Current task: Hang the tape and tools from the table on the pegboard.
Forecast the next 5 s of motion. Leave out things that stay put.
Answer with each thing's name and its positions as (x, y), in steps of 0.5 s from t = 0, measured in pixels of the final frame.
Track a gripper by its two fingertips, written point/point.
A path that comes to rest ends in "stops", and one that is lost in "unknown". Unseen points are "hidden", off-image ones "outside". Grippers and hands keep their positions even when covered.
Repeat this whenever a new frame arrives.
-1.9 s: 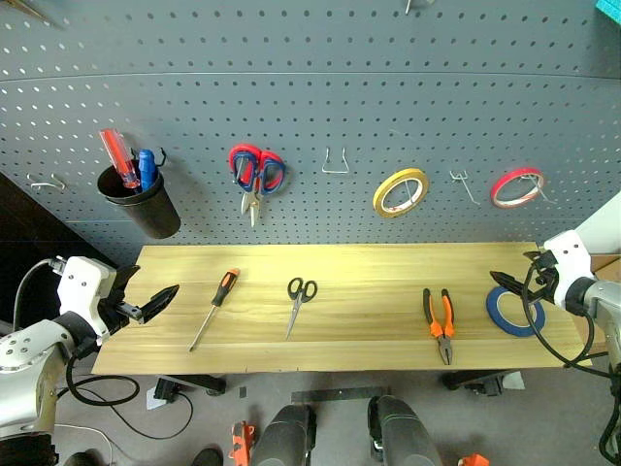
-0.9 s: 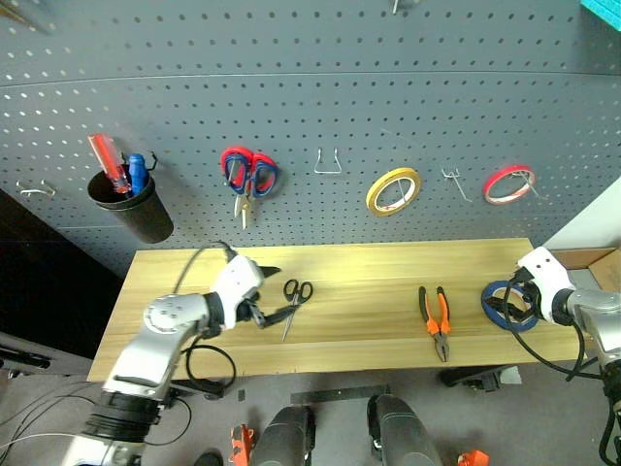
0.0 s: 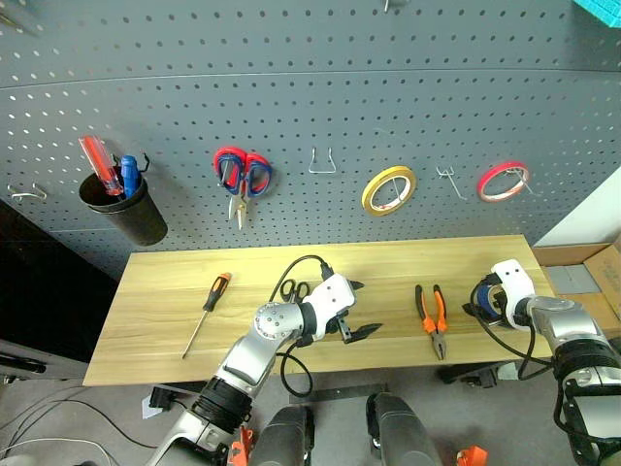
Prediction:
blue tape roll: (505, 303) (505, 303) (507, 272) (481, 187) (437, 189) (433, 190) (423, 187) (425, 185) (432, 183) (436, 182) hidden
orange and black pliers: (434, 321) (434, 321) (434, 321) (414, 311) (419, 314) (426, 318) (422, 315) (423, 315) (426, 315) (420, 298) (372, 190)
small black-handled scissors: (291, 305) (290, 304) (289, 304) (275, 312) (277, 311) (283, 308) (280, 309) (280, 307) (281, 304) stops
black and orange screwdriver: (209, 310) (208, 310) (208, 310) (188, 325) (191, 322) (198, 317) (193, 320) (194, 318) (196, 314) hidden hidden
left gripper: (365, 284)/(383, 323) (354, 282)/(373, 321) (342, 251)/(366, 284) (344, 227)/(374, 260) (317, 225)/(349, 253) (308, 223)/(342, 250) (300, 244)/(328, 274) (297, 263)/(321, 298) (296, 280)/(316, 320) (280, 254)/(307, 290) (260, 232)/(297, 262)
right gripper: (463, 307)/(486, 282) (470, 305)/(484, 288) (482, 285)/(497, 281) (444, 211)/(463, 203) (409, 211)/(424, 203) (390, 212)/(419, 198) (403, 279)/(434, 259) (410, 303)/(436, 286) (415, 313)/(434, 301) (408, 302)/(427, 286) (356, 210)/(384, 180)

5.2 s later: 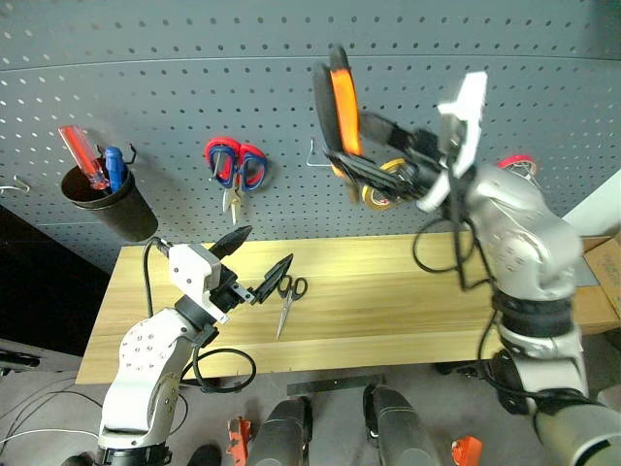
orange and black pliers: (342, 124) (307, 95) (307, 102) (317, 129) (325, 139) (322, 138) (322, 140) stops
small black-handled scissors: (288, 302) (289, 302) (288, 302) (289, 302) (290, 302) (288, 303) (288, 303) (289, 304) (289, 304) (279, 264) (266, 214)
left gripper: (252, 226)/(293, 253) (247, 206)/(294, 232) (245, 209)/(291, 233) (244, 211)/(289, 235) (243, 219)/(287, 242) (242, 247)/(280, 260) (254, 273)/(288, 283) (263, 291)/(292, 297) (273, 310)/(297, 311) (269, 270)/(285, 271) (258, 220)/(272, 222)
right gripper: (325, 153)/(357, 116) (290, 116)/(325, 84) (291, 122)/(325, 92) (297, 143)/(333, 120) (299, 156)/(345, 134) (340, 201)/(378, 170) (347, 257)/(380, 223) (350, 298)/(374, 261) (353, 339)/(368, 299) (345, 312)/(362, 270) (336, 281)/(354, 235)

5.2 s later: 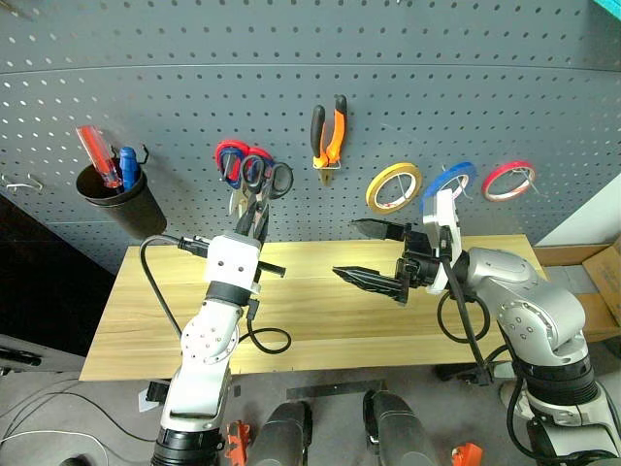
small black-handled scissors: (261, 194) (245, 193) (232, 194) (231, 192) (237, 187) (238, 187) (241, 187) (240, 187) (244, 187) stops
black and orange screwdriver: hidden hidden hidden hidden hidden hidden (206, 309) (207, 311) (183, 199) (94, 64) (97, 117)
left gripper: (254, 200)/(267, 203) (238, 201)/(250, 203) (225, 204)/(237, 206) (212, 213)/(237, 215) (199, 226)/(244, 228) (188, 273)/(228, 275) (191, 296)/(226, 300) (203, 298)/(213, 300) (177, 191)/(194, 194) (78, 60)/(103, 64) (62, 87)/(108, 90)
right gripper: (332, 269)/(351, 221) (329, 270)/(347, 222) (326, 272)/(342, 223) (324, 275)/(340, 225) (323, 278)/(339, 228) (328, 305)/(342, 258) (326, 325)/(339, 280) (323, 312)/(339, 268) (301, 287)/(313, 235) stops

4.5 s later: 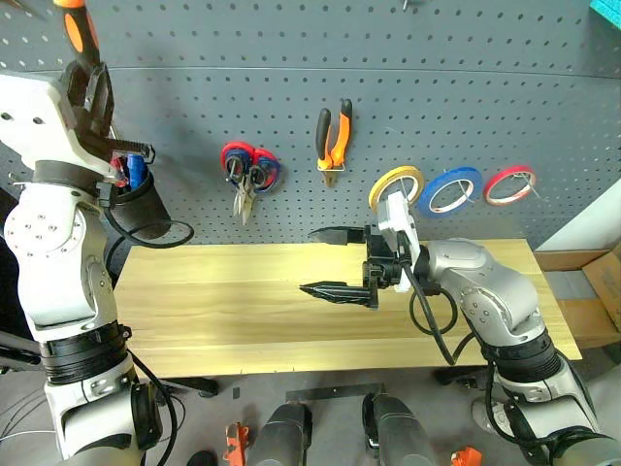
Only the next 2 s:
black and orange screwdriver: (94, 64) (97, 117) (100, 170) (101, 175) (96, 185)
left gripper: (78, 60)/(103, 64) (62, 87)/(108, 90) (47, 114)/(113, 116) (143, 195)/(190, 207) (182, 279)/(217, 290)
right gripper: (299, 286)/(309, 234) (303, 287)/(312, 234) (308, 287)/(316, 234) (373, 284)/(391, 252) (426, 292)/(452, 276)

